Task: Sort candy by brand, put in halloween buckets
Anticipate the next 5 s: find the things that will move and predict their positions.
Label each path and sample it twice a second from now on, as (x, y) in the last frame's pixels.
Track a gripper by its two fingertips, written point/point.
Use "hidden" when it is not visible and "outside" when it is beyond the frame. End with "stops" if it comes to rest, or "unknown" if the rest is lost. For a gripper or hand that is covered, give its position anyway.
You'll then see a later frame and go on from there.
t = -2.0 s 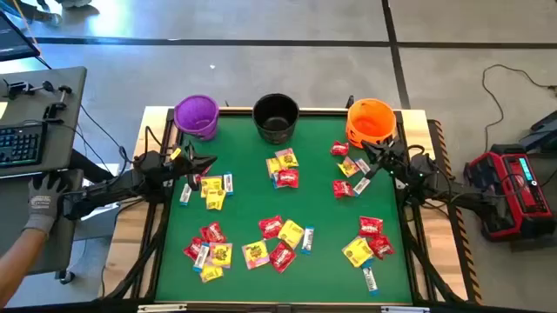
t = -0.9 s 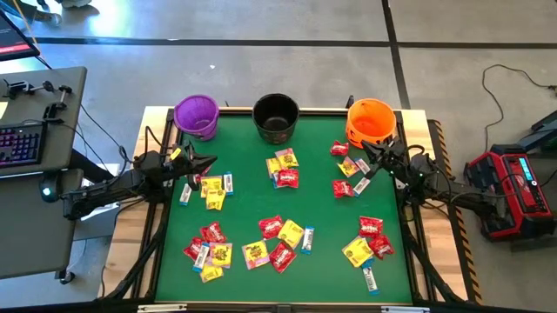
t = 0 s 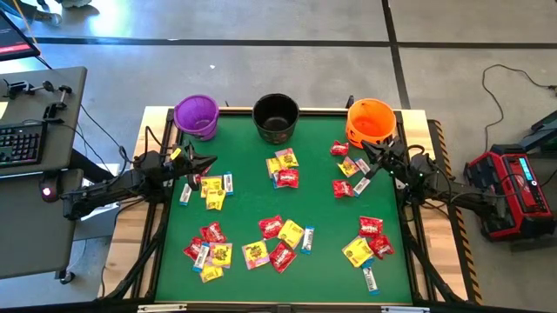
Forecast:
robot's right gripper: (361, 142)/(361, 142) (361, 142)/(361, 142) (361, 142)/(361, 142) (361, 142)/(361, 142) (361, 142)/(361, 142) (361, 142)/(361, 142) (361, 142)/(361, 142) (358, 145)/(358, 145) (360, 138)/(360, 138) (349, 138)/(349, 138) (319, 149)/(320, 146)

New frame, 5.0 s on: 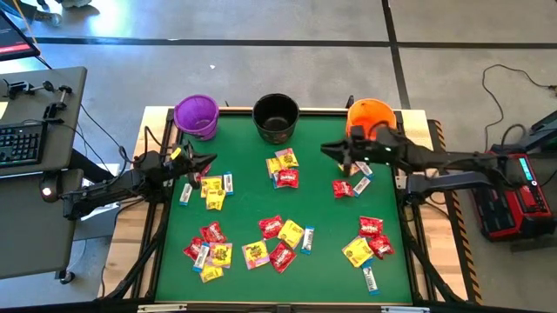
yellow and pink candy packet: (286, 158) (286, 158) (286, 158) (286, 158) hidden hidden hidden hidden hidden (271, 157) (254, 126)
robot's right gripper: (319, 149)/(320, 146) (292, 164)/(294, 157) (278, 188)/(280, 180) (279, 187)/(282, 175) (275, 183)/(277, 171) (275, 181)/(276, 170) (278, 164)/(286, 156) (280, 163)/(289, 157) (285, 162)/(287, 161) (276, 165)/(276, 164) (252, 128)/(252, 128)

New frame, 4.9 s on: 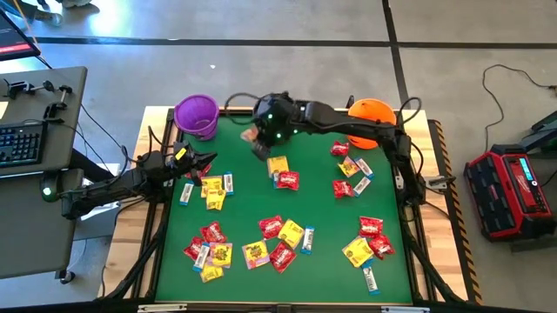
yellow and pink candy packet: (252, 135) (259, 93) (264, 102) (269, 110) (272, 117) (273, 123) (273, 124) hidden (273, 124) stops
robot's right gripper: (254, 140)/(254, 140) (261, 98)/(261, 98) (272, 105)/(272, 105) (272, 115)/(272, 115) (274, 119)/(274, 119) (271, 115)/(277, 112) (264, 123)/(264, 122) (255, 149)/(255, 149) (278, 160)/(278, 160) (319, 190)/(319, 190) (349, 244)/(351, 237)

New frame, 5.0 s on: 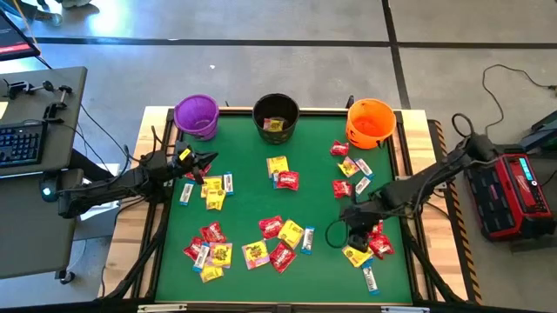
yellow candy packet: (358, 251) (358, 251) (356, 253) (352, 257) (349, 259) (348, 259) (347, 254) (342, 248) (339, 243) (338, 239) (332, 235)
robot's left gripper: (218, 154)/(218, 154) (218, 153)/(218, 153) (220, 157)/(220, 157) (221, 164)/(221, 164) (222, 169)/(222, 169) (223, 170)/(223, 170) (224, 168)/(224, 168) (224, 168)/(224, 168) (225, 170)/(225, 170) stops
robot's right gripper: (349, 244)/(351, 237) (356, 248)/(354, 237) (355, 249)/(353, 241) (352, 248)/(352, 248) (350, 247)/(350, 244) (349, 250)/(350, 239) (348, 243)/(348, 237) (340, 229)/(340, 228) (340, 261)/(339, 247) (341, 255)/(338, 242) (333, 251)/(332, 240)

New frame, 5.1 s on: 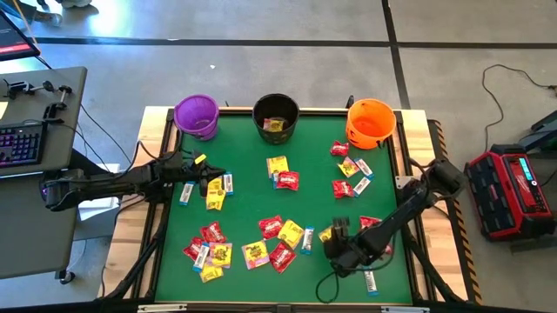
yellow candy packet: (331, 235) (324, 229) (311, 204) (290, 150) (273, 108) (273, 114) (274, 120) (274, 124) (274, 125) (274, 125) hidden
robot's left gripper: (226, 172)/(226, 172) (226, 172)/(226, 172) (225, 169)/(225, 169) (224, 165)/(224, 165) (223, 162)/(223, 162) (223, 163)/(223, 163) (223, 165)/(224, 165) (221, 173)/(221, 173) (221, 182)/(221, 183) (221, 187)/(221, 188) (220, 188)/(222, 194)
robot's right gripper: (332, 248)/(331, 239) (324, 243)/(324, 242) (310, 206)/(310, 206) (280, 127)/(280, 127) (271, 112)/(271, 112) (273, 122)/(273, 122) (272, 124)/(275, 120) (269, 110)/(272, 107) (251, 119)/(251, 119) (246, 125)/(246, 125) (234, 137)/(234, 137)

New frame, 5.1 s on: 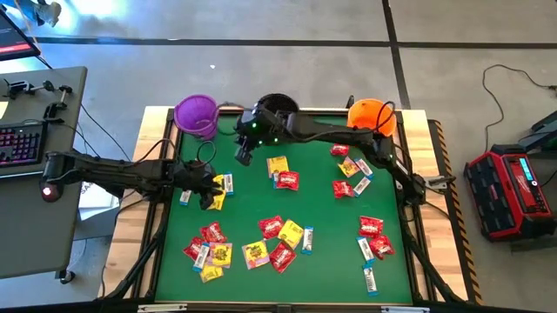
yellow candy packet: (211, 186) (211, 186) (211, 186) (213, 186) (215, 187) (215, 188) (216, 189) (217, 191) (223, 192) (241, 174) (264, 138)
robot's left gripper: (220, 187)/(222, 193) (219, 189)/(222, 197) (219, 192)/(220, 196) (223, 195)/(223, 195) (221, 193)/(223, 201) (223, 189)/(226, 199) (224, 196)/(226, 204) (223, 202)/(223, 202) (230, 191)/(230, 191) (248, 160)/(248, 160) (266, 124)/(266, 124)
robot's right gripper: (234, 143)/(234, 143) (250, 139)/(250, 139) (292, 131)/(292, 131) (303, 137)/(303, 137) (303, 163)/(303, 163) (302, 176)/(303, 175) (301, 177)/(305, 169) (301, 173)/(305, 167) (302, 171)/(304, 166) (303, 166)/(305, 163) (303, 161)/(305, 159)

